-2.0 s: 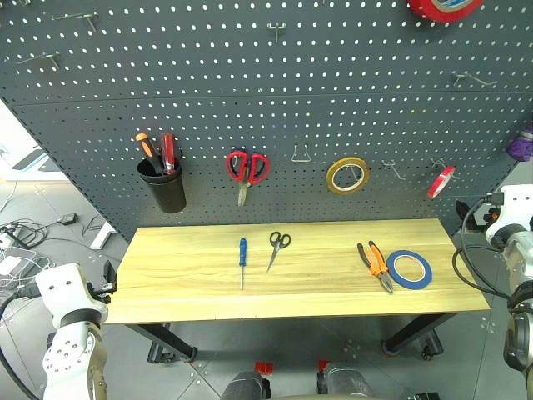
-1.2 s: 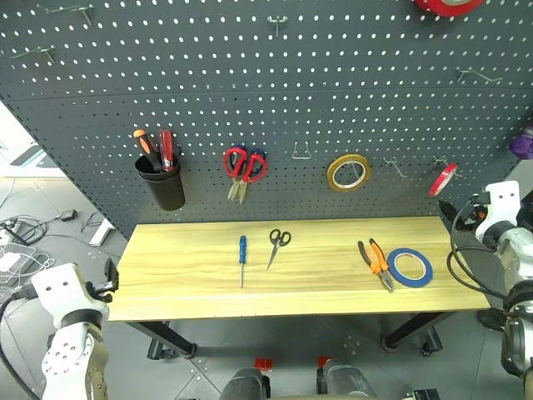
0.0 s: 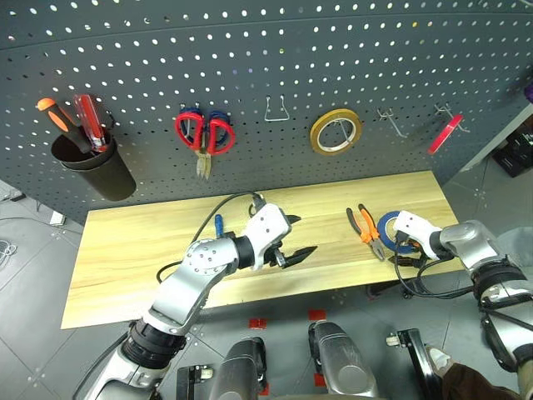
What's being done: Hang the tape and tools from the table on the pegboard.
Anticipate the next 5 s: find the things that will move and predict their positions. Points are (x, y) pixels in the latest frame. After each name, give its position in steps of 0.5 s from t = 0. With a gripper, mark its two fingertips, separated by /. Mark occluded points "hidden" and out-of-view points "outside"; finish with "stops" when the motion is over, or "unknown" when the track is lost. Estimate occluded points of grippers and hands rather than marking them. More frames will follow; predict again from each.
blue tape roll: (399, 232) (402, 229) (423, 203) (406, 139) (386, 136) (382, 130) (370, 127) (370, 128) (362, 126) (371, 128) (368, 130)
orange and black pliers: (366, 230) (364, 228) (366, 228) (362, 226) (361, 226) (359, 223) (352, 220) (351, 218) (326, 209) (261, 53) (243, 30)
small black scissors: (257, 219) (257, 218) (261, 216) (257, 215) (256, 217) (253, 216) (246, 218) (246, 219) (242, 220) (247, 217) (247, 218)
blue screwdriver: (221, 238) (220, 238) (224, 235) (220, 236) (219, 237) (216, 237) (210, 240) (209, 241) (205, 243) (210, 238) (209, 240)
left gripper: (301, 218)/(317, 247) (315, 224)/(330, 254) (310, 224)/(324, 255) (301, 209)/(316, 240) (285, 198)/(302, 227) (240, 215)/(256, 240) (242, 217)/(257, 242) (242, 217)/(258, 243) (220, 210)/(242, 232) (199, 193)/(228, 207) (212, 167)/(240, 181)
right gripper: (388, 259)/(400, 233) (393, 249)/(400, 235) (409, 224)/(414, 218) (386, 161)/(393, 156) (369, 167)/(378, 162) (344, 226)/(367, 215) (343, 225)/(363, 222) (346, 223)/(356, 221) (321, 217)/(331, 214) (259, 84)/(275, 79) (238, 57)/(253, 53)

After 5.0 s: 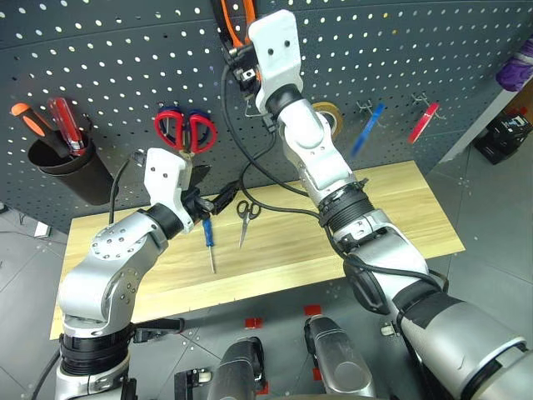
blue tape roll: (368, 130) (371, 131) stops
orange and black pliers: (243, 30) (251, 70) (255, 77) (260, 83) (261, 88) stops
small black scissors: (247, 218) (250, 217) (250, 217) (250, 217) (250, 217) (252, 217) (250, 219) (223, 185) (197, 150) (190, 142) (186, 144)
left gripper: (212, 167)/(240, 181) (212, 167)/(242, 180) (221, 188)/(250, 201) (230, 210)/(258, 221) (236, 225)/(260, 234) (245, 228)/(252, 230) (245, 227)/(249, 229) (218, 197)/(223, 198) (191, 167)/(196, 168) (183, 158)/(188, 159) (180, 158)/(185, 159)
right gripper: (238, 57)/(253, 53) (248, 97)/(262, 93) (250, 149)/(266, 135) (252, 201)/(270, 178) (249, 236)/(269, 207) (255, 232)/(275, 204) (261, 230)/(282, 201) (257, 206)/(280, 172) (252, 182)/(277, 143) (250, 177)/(274, 135) (246, 175)/(270, 133)

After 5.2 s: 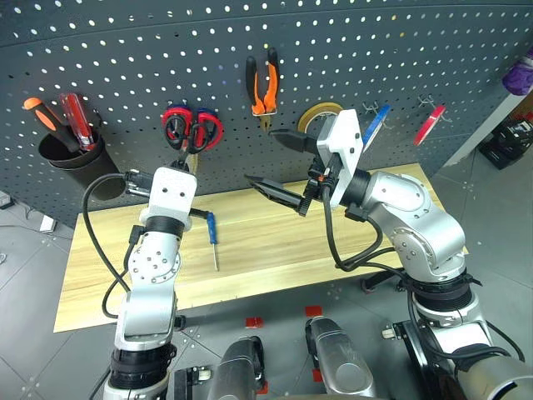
blue tape roll: (374, 131) (376, 129) (376, 128) (374, 127) (375, 129) (381, 129) (384, 128) (380, 126) (376, 128) (375, 137) (376, 147)
orange and black pliers: (262, 88) (262, 86) (261, 85) (261, 83) (265, 83) (271, 83) (272, 81) (266, 81) (262, 84) (267, 94) (275, 107)
small black scissors: (185, 144) (185, 141) (184, 139) (183, 139) (186, 139) (192, 138) (193, 136) (187, 136) (185, 137) (193, 144) (206, 152)
blue screwdriver: (213, 237) (213, 237) (212, 236) (211, 236) (185, 206) (87, 119) (27, 68) (47, 113) (52, 140) (65, 148) (86, 157)
left gripper: (178, 158)/(183, 159) (176, 189)/(199, 189) (181, 217)/(212, 217) (202, 231)/(219, 231) (181, 199)/(192, 199) (81, 100)/(93, 99) (19, 50)/(34, 49) (15, 83)/(52, 79) (12, 100)/(75, 98) (58, 159)/(126, 157) (102, 217)/(165, 213)
right gripper: (244, 175)/(268, 132) (237, 184)/(261, 140) (236, 203)/(257, 159) (242, 235)/(257, 194) (240, 215)/(255, 172) (230, 186)/(247, 141) (217, 168)/(236, 123) (213, 161)/(234, 117) (236, 162)/(260, 121) (282, 189)/(307, 159) (327, 216)/(354, 198)

